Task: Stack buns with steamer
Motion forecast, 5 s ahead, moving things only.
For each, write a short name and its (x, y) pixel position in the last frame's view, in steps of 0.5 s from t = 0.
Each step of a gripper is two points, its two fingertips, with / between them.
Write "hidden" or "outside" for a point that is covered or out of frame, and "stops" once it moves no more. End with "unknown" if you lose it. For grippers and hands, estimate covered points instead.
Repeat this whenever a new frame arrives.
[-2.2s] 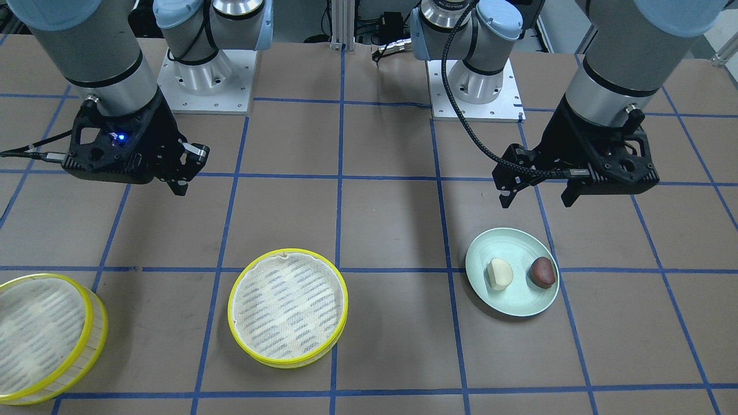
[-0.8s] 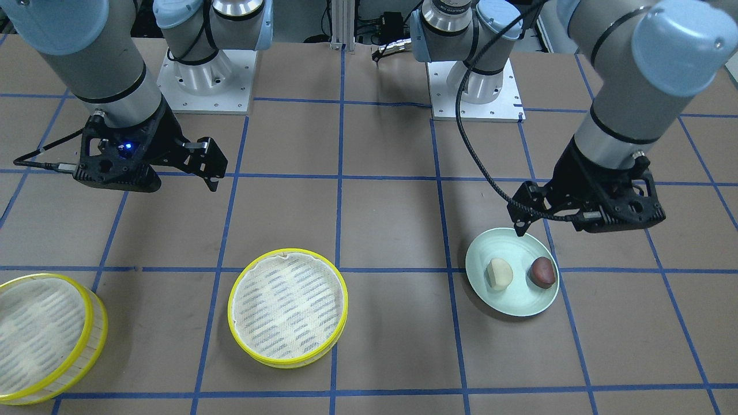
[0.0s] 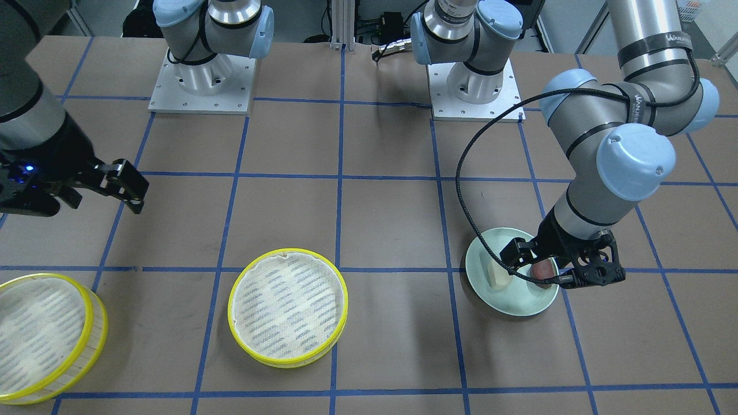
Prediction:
white bun: (499, 273) (499, 273) (501, 275) (492, 282) (438, 298) (383, 313) (355, 311) (329, 309) (327, 312) stops
yellow-rimmed steamer tray: (38, 338) (38, 338) (38, 338) (38, 338) (38, 338) (38, 338) (35, 328) (32, 319) (47, 314) (62, 309) (126, 315)
robot's left gripper: (556, 264)/(510, 270) (537, 273)/(495, 276) (520, 277)/(487, 279) (512, 287)/(504, 288) (499, 308)/(494, 309) (389, 318)/(386, 318) (340, 315)/(337, 315) (342, 309)/(316, 314) (348, 304)/(308, 314) (416, 316)/(372, 324) (541, 290)/(498, 297)
robot's right gripper: (141, 210)/(84, 205) (27, 256)/outside outside outside outside outside outside outside outside outside (55, 311)/(49, 311)

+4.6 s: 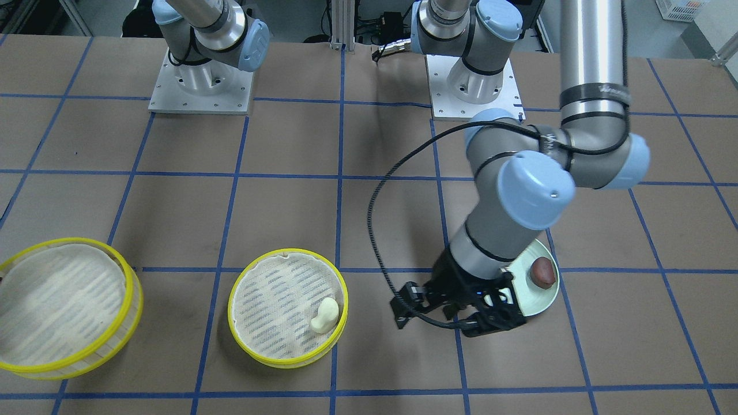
brown bun: (542, 272) hidden hidden (542, 272) (541, 274) (546, 279) (558, 285) (572, 291) (570, 293) (568, 296) (520, 299)
yellow-rimmed steamer tray: (65, 308) (139, 317) (215, 308) (275, 300) stops
robot's left gripper: (440, 315)/(396, 323) (557, 284)/(513, 291) (576, 264)/(533, 264) (559, 268)/(520, 268) (546, 272)/(527, 271) (547, 275)/(543, 275) (564, 282)/(559, 282) (572, 285)/(568, 286) (572, 286)/(568, 286) (568, 288)/(564, 289) (532, 297)/(528, 299)
robot's right gripper: outside (76, 311)/(70, 311) (184, 296)/(179, 294) (224, 282)/(219, 281) (227, 281)/(223, 280) (228, 281)/(223, 280) (233, 283)/(216, 278) (238, 284)/(209, 276) (234, 275)/(203, 266) (214, 217)/(176, 211) (204, 172)/(140, 168)

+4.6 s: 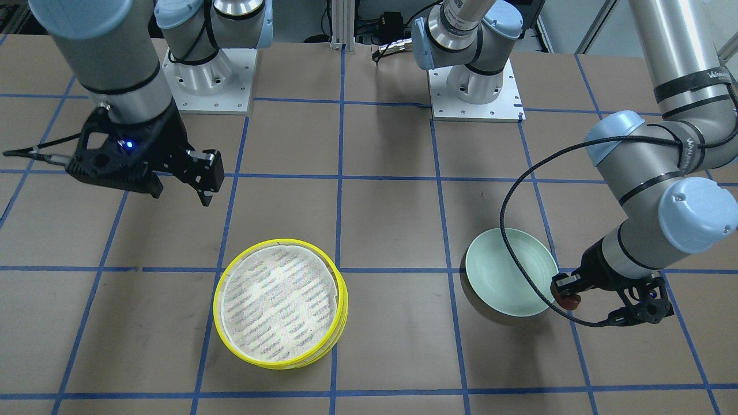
brown bun: (567, 296) (509, 300) (451, 304) (399, 303) (353, 299) (307, 295) (307, 318) stops
robot's left gripper: (566, 290)/(562, 291) (517, 298)/(513, 300) (414, 305)/(410, 307) (349, 302)/(346, 304) (326, 291)/(317, 297) (331, 281)/(304, 299) (337, 277)/(301, 299) (382, 289)/(339, 301) (525, 275)/(474, 280) (596, 222)/(539, 226) (578, 191)/(521, 191)
robot's right gripper: (208, 205)/(166, 198) (204, 170)/(139, 168) (205, 172)/(141, 170) (206, 174)/(141, 172) stops

